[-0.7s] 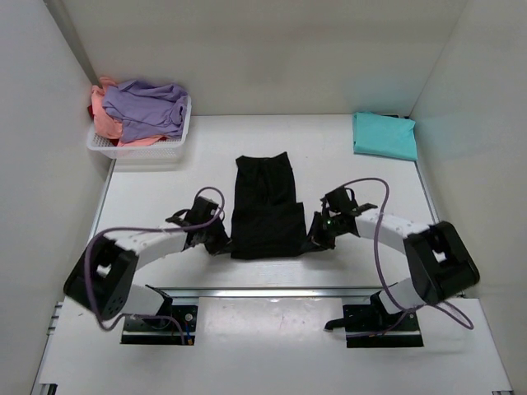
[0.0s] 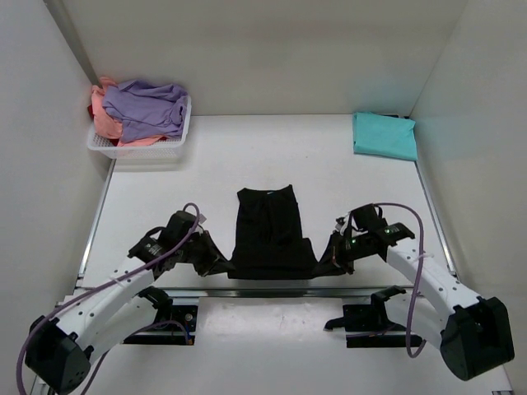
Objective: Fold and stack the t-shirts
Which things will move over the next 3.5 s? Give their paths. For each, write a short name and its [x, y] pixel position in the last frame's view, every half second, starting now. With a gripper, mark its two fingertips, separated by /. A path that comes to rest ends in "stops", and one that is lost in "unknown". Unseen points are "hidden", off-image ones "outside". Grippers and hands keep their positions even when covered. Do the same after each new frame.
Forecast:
black t-shirt: [271, 236] [270, 227] [270, 218] [269, 213] [269, 214] [287, 199] [342, 156] [376, 130]
robot's left gripper: [235, 266]/[235, 266] [237, 205]/[240, 202] [228, 185]/[235, 176] [233, 201]/[240, 193] [232, 213]/[239, 207] [224, 209]/[231, 203] [225, 243]/[234, 237] [229, 253]/[239, 248]
robot's right gripper: [313, 274]/[313, 274] [303, 197]/[304, 197] [301, 178]/[310, 183] [288, 198]/[305, 202] [282, 210]/[285, 210] [306, 194]/[306, 194] [355, 134]/[356, 134] [400, 130]/[402, 130]

